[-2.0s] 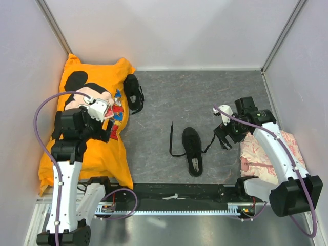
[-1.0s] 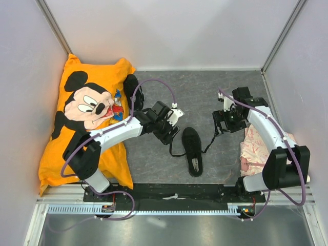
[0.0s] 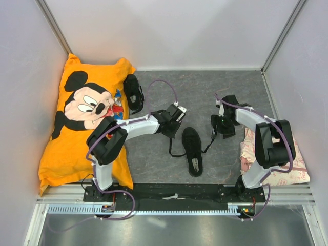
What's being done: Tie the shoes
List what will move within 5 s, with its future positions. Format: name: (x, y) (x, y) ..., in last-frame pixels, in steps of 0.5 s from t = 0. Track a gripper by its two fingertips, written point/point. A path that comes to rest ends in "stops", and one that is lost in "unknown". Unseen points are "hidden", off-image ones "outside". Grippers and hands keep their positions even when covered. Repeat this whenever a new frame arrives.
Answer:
robot's left gripper: (173, 135)/(173, 135) (173, 134)/(173, 134) (166, 141)/(166, 141) (166, 156)/(166, 156) (168, 160)/(168, 160) (175, 129)/(175, 129) (172, 118)/(172, 118) (162, 119)/(169, 124) (166, 155)/(164, 165) (170, 159)/(168, 166) (170, 163)/(170, 163)
robot's right gripper: (212, 138)/(223, 138) (213, 133)/(213, 133) (185, 127)/(185, 127) (162, 143)/(162, 143) (159, 132)/(168, 126) (191, 103)/(203, 94) (196, 129)/(206, 120) (199, 137)/(208, 127) (197, 141)/(207, 133) (198, 140)/(207, 135) (196, 142)/(201, 139)

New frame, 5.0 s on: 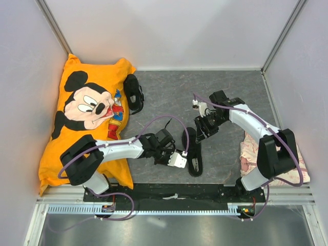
robot's left gripper: (169, 163)/(169, 163) (178, 159)/(178, 159) (183, 154)/(183, 154) (188, 142)/(188, 142) (192, 146)/(192, 146) (192, 146)/(192, 146) (193, 143)/(193, 143) (195, 145)/(195, 145) stops
robot's right gripper: (196, 142)/(201, 139) (194, 145)/(198, 144) (194, 147)/(197, 145) (195, 146)/(195, 146) (195, 144)/(195, 144) (195, 143)/(195, 143) (195, 144)/(195, 144) (197, 144)/(199, 144) (202, 140)/(203, 140) (198, 145)/(199, 145) (196, 145)/(198, 146)

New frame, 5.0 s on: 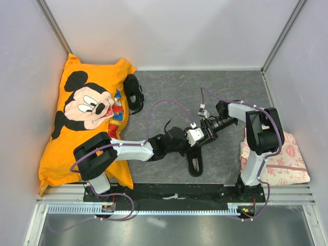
robot's left gripper: (195, 146)/(195, 146) (195, 146)/(195, 146) (195, 146)/(195, 146) (189, 144)/(191, 150) (171, 128)/(172, 139) (173, 128)/(171, 137) (165, 140)/(165, 140) (154, 148)/(154, 148) (149, 153)/(149, 153) (171, 159)/(171, 159) (205, 165)/(205, 165)
robot's right gripper: (196, 145)/(198, 145) (196, 146)/(196, 146) (195, 145)/(196, 145) (196, 143)/(196, 143) (200, 140)/(200, 140) (202, 139)/(202, 139) (204, 139)/(204, 139) (210, 138)/(210, 138) (217, 137)/(217, 137) (194, 124)/(194, 124) (173, 130)/(173, 130)

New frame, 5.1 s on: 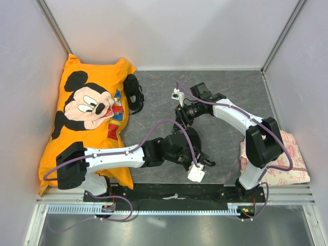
black shoe with laces: (193, 151) (193, 151) (193, 151) (192, 151) (188, 148) (181, 143) stops
robot's left gripper: (209, 158)/(206, 165) (176, 131)/(177, 143) (173, 149)/(177, 156) (171, 140)/(175, 143) (154, 126)/(159, 128) (147, 127)/(152, 131) (161, 144)/(165, 146) (168, 144)/(172, 143) (171, 142)/(171, 142) (158, 132)/(158, 132) (151, 129)/(151, 129)
robot's right gripper: (172, 131)/(174, 129) (198, 134)/(204, 127) (206, 150)/(211, 144) (209, 161)/(211, 150) (196, 159)/(198, 147) (189, 153)/(191, 142) (202, 159)/(204, 147) (197, 162)/(200, 152) (195, 158)/(196, 157) (206, 151)/(206, 151) (212, 145)/(212, 145)

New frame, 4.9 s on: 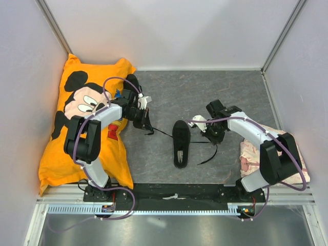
robot's left gripper: (153, 130)/(153, 130) (143, 127)/(143, 127) (140, 131)/(140, 131) (142, 134)/(142, 134) (138, 127)/(143, 129) (140, 127)/(145, 130) (153, 121)/(158, 124) (154, 123)/(155, 124) (134, 123)/(138, 126) (150, 113)/(153, 129) (165, 133)/(164, 136)
robot's right gripper: (213, 144)/(213, 144) (212, 147)/(212, 147) (213, 147)/(213, 147) (209, 144)/(211, 142) (209, 150)/(214, 142) (213, 151)/(218, 145) (216, 142)/(222, 133) (213, 140)/(220, 131) (213, 137)/(220, 128) (209, 120)/(219, 104) (212, 143)/(218, 129)

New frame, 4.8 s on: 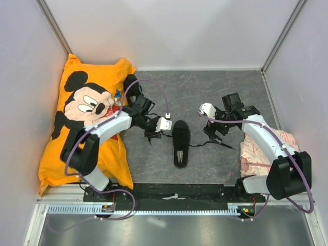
robot's left gripper: (162, 133)/(162, 138) (170, 135)/(169, 138) (168, 137)/(168, 137) (170, 137)/(170, 137) (174, 138)/(174, 138) (175, 137)/(175, 137) (174, 139)/(174, 139) (172, 142)/(172, 142) (171, 143)/(171, 143) (173, 141)/(173, 141) (175, 138)/(175, 138)
robot's right gripper: (210, 140)/(216, 125) (214, 147)/(220, 133) (215, 149)/(221, 136) (213, 147)/(220, 135) (215, 145)/(221, 135) (217, 143)/(218, 142) (198, 108)/(198, 108) (165, 121)/(165, 121) (152, 132)/(157, 126) (174, 126)/(181, 118) (178, 139)/(183, 134)

